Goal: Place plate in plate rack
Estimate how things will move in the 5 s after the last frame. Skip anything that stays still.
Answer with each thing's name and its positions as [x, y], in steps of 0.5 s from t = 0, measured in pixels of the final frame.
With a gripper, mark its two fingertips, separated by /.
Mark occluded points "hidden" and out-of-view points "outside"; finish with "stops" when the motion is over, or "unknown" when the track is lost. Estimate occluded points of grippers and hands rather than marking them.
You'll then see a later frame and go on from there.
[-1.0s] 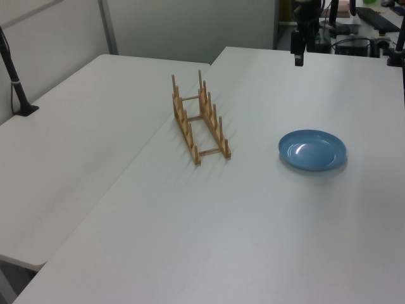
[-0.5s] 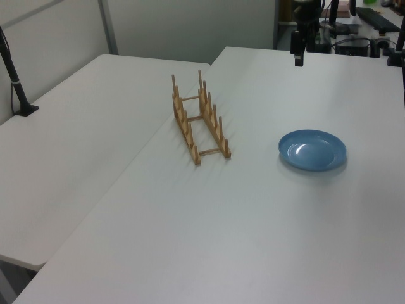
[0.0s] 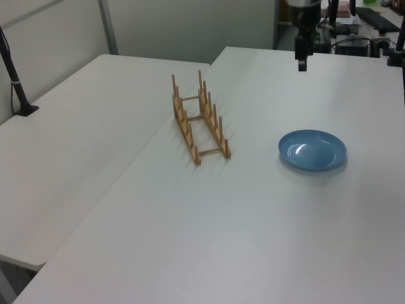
blue plate: [313, 150] [313, 150] [313, 150] [311, 151] [299, 148] [276, 130] [243, 100] [215, 69] [200, 56] [197, 75] [197, 95]
gripper: [309, 56]/[302, 70] [301, 84]/[303, 99] [301, 113]/[305, 127] [301, 133]/[303, 137] [299, 131]/[299, 132] [276, 106]/[276, 107] [254, 75]/[254, 76] [236, 47]/[235, 47] [227, 35]/[226, 36] [221, 51]/[220, 52] [218, 65]/[215, 69]

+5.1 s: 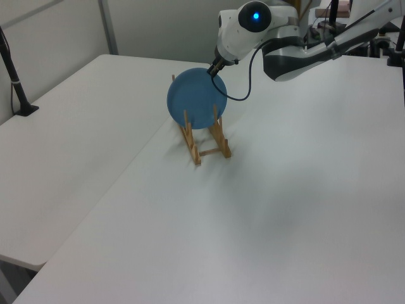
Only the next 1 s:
gripper: [219, 63]/[213, 71] [226, 58]/[206, 74] [249, 62]/[230, 75]

